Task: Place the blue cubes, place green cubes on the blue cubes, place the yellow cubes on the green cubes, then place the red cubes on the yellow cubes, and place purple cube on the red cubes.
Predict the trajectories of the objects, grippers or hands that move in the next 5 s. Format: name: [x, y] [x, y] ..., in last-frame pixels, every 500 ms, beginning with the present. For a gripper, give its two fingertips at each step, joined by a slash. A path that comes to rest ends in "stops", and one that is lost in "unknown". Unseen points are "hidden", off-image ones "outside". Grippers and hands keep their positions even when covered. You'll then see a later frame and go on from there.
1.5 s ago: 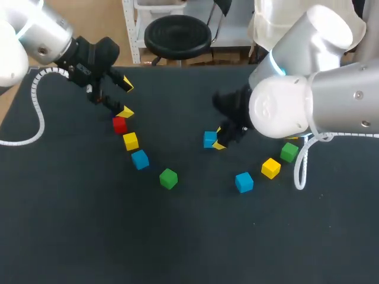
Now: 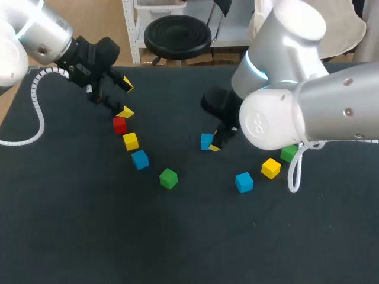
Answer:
robot's right gripper: [214, 148]/[216, 141] [214, 150]/[217, 141] [217, 152]/[220, 128] [220, 147]/[221, 122] [237, 146]/[236, 119] [260, 150]/[258, 122] [261, 151]/[258, 123] [261, 151]/[259, 123] [261, 151]/[259, 123] [261, 151]/[259, 123] [264, 160]/[258, 130]

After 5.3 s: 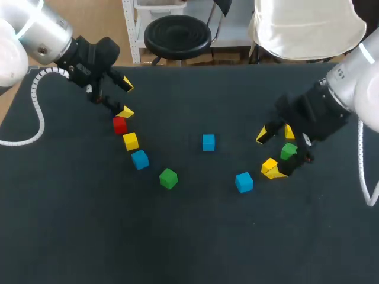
blue cube: [244, 182] [244, 182] [244, 182] [244, 182] [244, 182] [244, 182] [244, 182] [244, 183] [242, 182] [246, 173] [243, 156]
robot's right gripper: [269, 174]/[260, 142] [270, 176]/[263, 144] [258, 194]/[243, 162] [261, 198]/[246, 167] [258, 198]/[244, 168] [253, 193]/[243, 171] [251, 192]/[242, 173] [251, 196]/[239, 169] [245, 186]/[242, 176] [248, 178]/[246, 168] [245, 160]/[244, 150]

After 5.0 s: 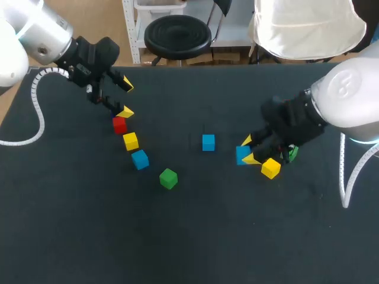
blue cube: [243, 156] [242, 154] [239, 152] [235, 150] [234, 144] [232, 141] [230, 143] [228, 145] stops
robot's right gripper: [245, 160]/[244, 150] [244, 159]/[243, 149] [237, 154]/[236, 144] [234, 153]/[233, 144] [235, 146]/[234, 137] [234, 146]/[233, 137] [230, 147]/[229, 139] stops

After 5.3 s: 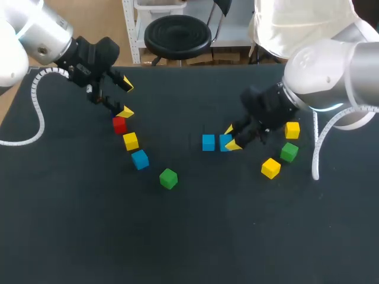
robot's right gripper: [228, 147]/[226, 139] [228, 146]/[227, 138] [227, 146]/[226, 138] [227, 147]/[226, 138] [227, 147]/[226, 139] [227, 146]/[226, 138] [227, 150]/[226, 137] [231, 153]/[228, 130] [247, 152]/[246, 126] [262, 152]/[261, 123] [264, 152]/[263, 123]

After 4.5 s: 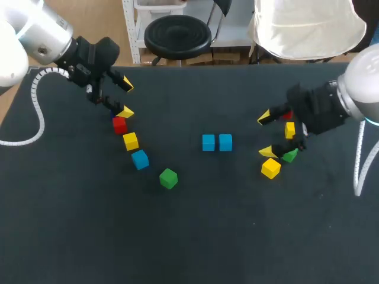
robot's left gripper: [130, 90]/[130, 113] [130, 90]/[130, 113] [128, 87]/[129, 111] [111, 107]/[117, 129] [111, 115]/[115, 138] [108, 127]/[115, 147] [110, 160]/[119, 178] [124, 154]/[133, 175] [130, 151]/[141, 173] [130, 148]/[143, 170] [133, 150]/[145, 171]

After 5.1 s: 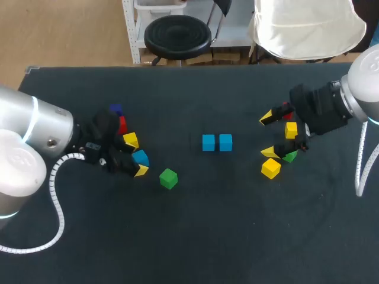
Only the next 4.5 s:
blue cube: [140, 160] [142, 158] [144, 159] [144, 158] [149, 154] [157, 149] [163, 144] [170, 139] [176, 137] [182, 135]
robot's left gripper: [134, 151]/[145, 170] [137, 158]/[141, 165] [142, 157]/[145, 166] [141, 153]/[143, 162] [141, 154]/[143, 162] [151, 146]/[152, 155] [168, 135]/[168, 144] [171, 132]/[171, 142] [171, 133]/[172, 142] [182, 128]/[182, 137]

